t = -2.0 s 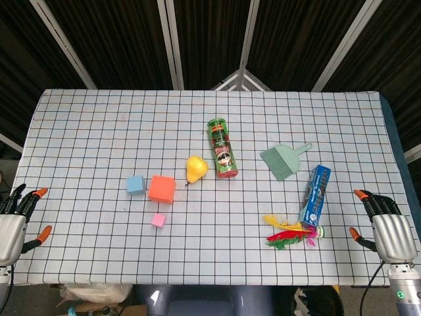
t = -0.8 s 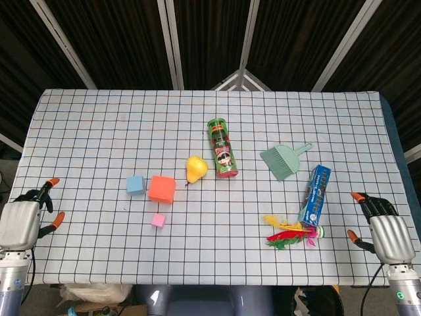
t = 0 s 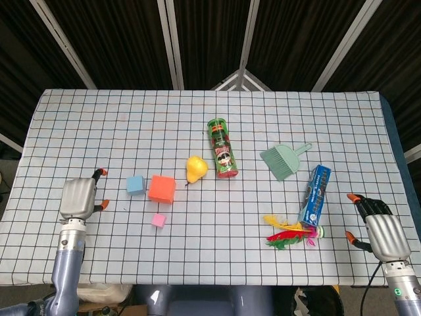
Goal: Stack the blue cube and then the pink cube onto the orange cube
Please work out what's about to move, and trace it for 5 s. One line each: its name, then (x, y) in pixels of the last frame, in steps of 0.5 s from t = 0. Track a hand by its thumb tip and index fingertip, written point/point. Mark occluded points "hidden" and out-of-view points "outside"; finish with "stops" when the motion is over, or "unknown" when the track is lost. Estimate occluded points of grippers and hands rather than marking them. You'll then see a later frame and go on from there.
blue cube: (136, 186) (136, 186) (139, 184) (141, 182) (141, 182) (141, 182) (141, 181) (142, 180) (144, 181) (146, 181) (157, 183)
left robot hand: (108, 201)/(107, 173) (123, 193)/(121, 166) (134, 190)/(135, 168) (139, 193)/(139, 169) (137, 190)/(137, 167) (137, 188)/(138, 167) (136, 187)/(137, 167) (139, 187)/(141, 167) (142, 188)/(143, 169) (141, 190)/(142, 169) (152, 192)/(155, 170)

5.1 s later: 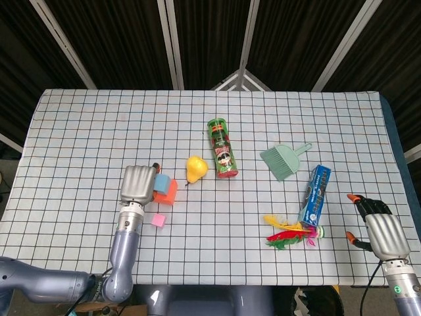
left robot hand: (155, 192)/(159, 171) (154, 193)/(158, 171) (153, 193)/(157, 172) (153, 193)/(157, 171) (153, 194)/(157, 172) (154, 195)/(159, 173) (152, 197)/(157, 164) (143, 211)/(146, 178) (132, 234)/(139, 206) (141, 237)/(150, 210) (148, 233)/(157, 208)

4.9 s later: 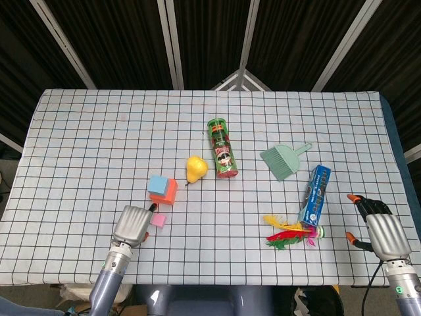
pink cube: (159, 221) (159, 221) (159, 221) (159, 222) (159, 222) (160, 216) (161, 202) (155, 188) (152, 182) stops
left robot hand: (147, 234)/(156, 208) (152, 232)/(160, 209) (154, 231)/(162, 210) (155, 231)/(163, 212) (156, 230)/(163, 212) (158, 224)/(164, 207) (159, 210)/(164, 193) (154, 196)/(158, 176) (153, 190)/(156, 171) stops

